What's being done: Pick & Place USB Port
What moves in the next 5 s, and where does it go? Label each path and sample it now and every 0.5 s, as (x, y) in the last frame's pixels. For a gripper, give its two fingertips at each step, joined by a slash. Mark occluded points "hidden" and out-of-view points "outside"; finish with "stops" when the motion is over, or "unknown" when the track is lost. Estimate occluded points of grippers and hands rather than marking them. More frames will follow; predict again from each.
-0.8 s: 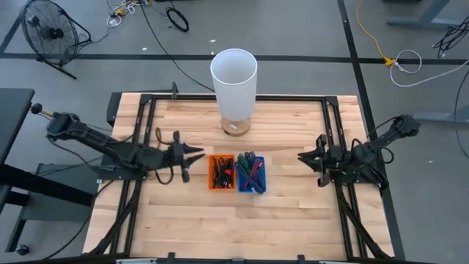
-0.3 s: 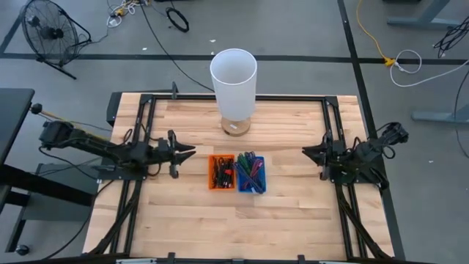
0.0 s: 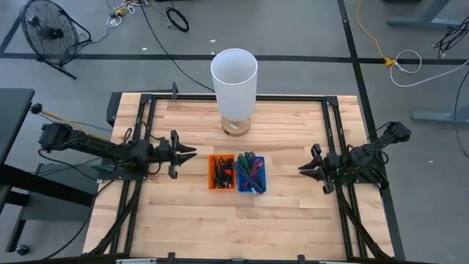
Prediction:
robot's left gripper: (197, 150)/(197, 154) (196, 145)/(196, 149) (196, 141)/(197, 144) (187, 135)/(187, 139) (162, 126)/(161, 130) (142, 121)/(141, 126) (145, 122)/(143, 126) (145, 122)/(144, 126) (147, 122)/(146, 127) (185, 145)/(185, 149) (185, 145)/(185, 149)
robot's right gripper: (299, 171)/(298, 169) (297, 170)/(297, 167) (297, 171)/(297, 168) (300, 168)/(299, 165) (298, 160)/(298, 157) (297, 139)/(298, 137) (299, 134)/(300, 131) stops

